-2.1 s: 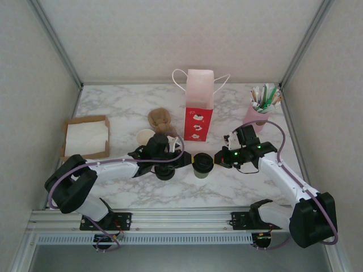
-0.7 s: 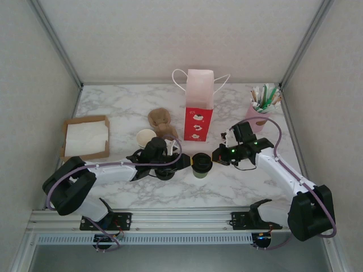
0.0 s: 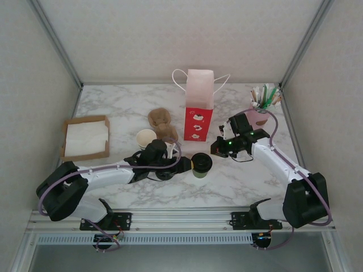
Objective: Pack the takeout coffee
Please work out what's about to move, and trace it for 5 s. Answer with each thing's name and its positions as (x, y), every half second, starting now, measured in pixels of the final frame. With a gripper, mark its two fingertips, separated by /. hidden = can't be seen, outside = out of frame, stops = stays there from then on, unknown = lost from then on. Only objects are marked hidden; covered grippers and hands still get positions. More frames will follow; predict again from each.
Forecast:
robot's left gripper: (186, 169)/(193, 166) (185, 165)/(190, 163) (187, 164)/(191, 162) (189, 163)/(192, 162) (191, 164)/(194, 163) (188, 166)/(193, 164) (186, 162)/(192, 160) (186, 156)/(190, 154) (188, 157)/(191, 156) stops
robot's right gripper: (211, 153)/(211, 153) (214, 158)/(214, 158) (212, 161)/(212, 161) (211, 160)/(211, 160) (211, 158)/(211, 158) (209, 153)/(209, 153) (214, 153)/(215, 153) (213, 161)/(213, 161) (210, 160)/(210, 160) stops

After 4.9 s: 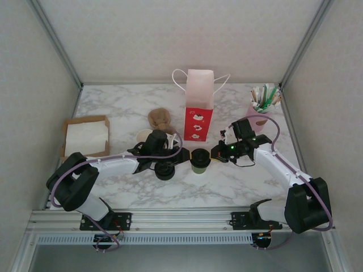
robot's left gripper: (188, 159)/(192, 157) (186, 160)/(192, 158) (182, 146)/(193, 143) (166, 115)/(182, 113) (165, 107)/(184, 101) (162, 133)/(180, 128) (146, 126)/(165, 121) (148, 114)/(157, 110) (174, 110)/(178, 108) (190, 116)/(193, 114) (180, 119)/(184, 118)
robot's right gripper: (210, 157)/(210, 157) (214, 155)/(215, 155) (216, 148)/(223, 150) (218, 143)/(235, 148) (220, 138)/(240, 144) (229, 153)/(248, 158) (224, 150)/(243, 156) (211, 127)/(232, 131) (204, 110)/(218, 111) (194, 100)/(205, 99) (193, 103)/(199, 102)

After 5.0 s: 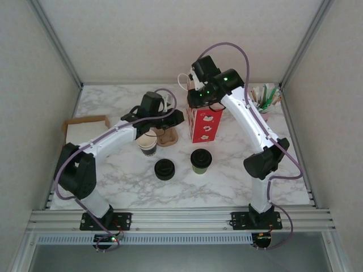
red patterned paper bag: (205, 107) (205, 107) (212, 108) (232, 118) (235, 126) stops
brown pulp cup carrier: (163, 127) (163, 127) (163, 127) (163, 127) (163, 127) (163, 127) (163, 127) (163, 127) (168, 127) stops
brown pulp cup carrier: (163, 128) (163, 128) (163, 128) (163, 128) (163, 128) (163, 128) (163, 128) (163, 128) (168, 128) stops
robot's left gripper: (181, 119)/(184, 118) (169, 120)/(173, 119) (163, 121)/(166, 120) (158, 124)/(161, 123) (152, 127)/(158, 124) (129, 124)/(138, 119) (129, 120)/(140, 111) (146, 126)/(155, 117) (161, 127)/(169, 120) (162, 127)/(170, 119) (152, 97)/(161, 89)
robot's right gripper: (193, 103)/(199, 101) (196, 108)/(196, 108) (210, 109)/(210, 109) (223, 118)/(223, 118) (224, 129)/(229, 127) (223, 130)/(241, 127) (185, 136)/(203, 128) (167, 137)/(189, 130) (172, 132)/(195, 127) (176, 131)/(198, 128) (177, 129)/(199, 127)

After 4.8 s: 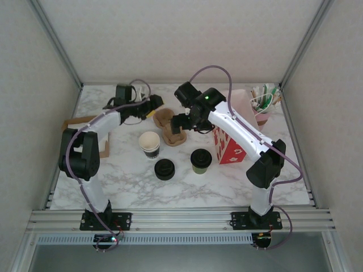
brown pulp cup carrier: (170, 127) (171, 128) (177, 131) (180, 134) stops
brown pulp cup carrier: (170, 128) (171, 128) (177, 132) (180, 134) stops
robot's left gripper: (155, 111)/(163, 103) (156, 108)/(166, 101) (170, 118)/(180, 111) (167, 114)/(176, 105) (153, 116)/(157, 109) (159, 123)/(163, 117) (162, 119)/(168, 114) (166, 122)/(172, 117) stops
robot's right gripper: (178, 130)/(199, 128) (176, 131)/(196, 127) (179, 133)/(196, 129) (179, 132)/(193, 129) (176, 132)/(187, 129) (177, 132)/(185, 130) (179, 132)/(188, 130) (183, 133)/(191, 132) stops

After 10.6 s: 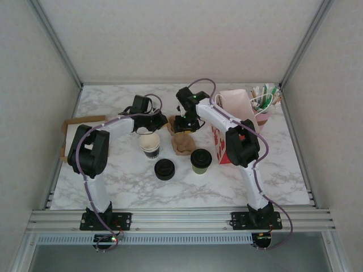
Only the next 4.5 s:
brown pulp cup carrier: (181, 135) (181, 135) (181, 135) (181, 135) (181, 133) (181, 132) (182, 131) (183, 129) (183, 123) (184, 117)
robot's left gripper: (167, 123)/(167, 122) (167, 122)/(167, 122) (167, 122)/(167, 122) (167, 123)/(169, 121) (167, 123)/(171, 119) (166, 124)/(171, 119) (166, 123)/(172, 116) (162, 121)/(168, 114) (158, 123)/(165, 117) (156, 120)/(163, 114)
robot's right gripper: (178, 133)/(186, 132) (177, 134)/(185, 134) (178, 136)/(184, 135) (178, 135)/(183, 135) (178, 135)/(182, 134) (179, 132)/(183, 132) (180, 132)/(184, 132) (180, 131)/(183, 131) (180, 129)/(184, 129) (180, 120)/(184, 119)

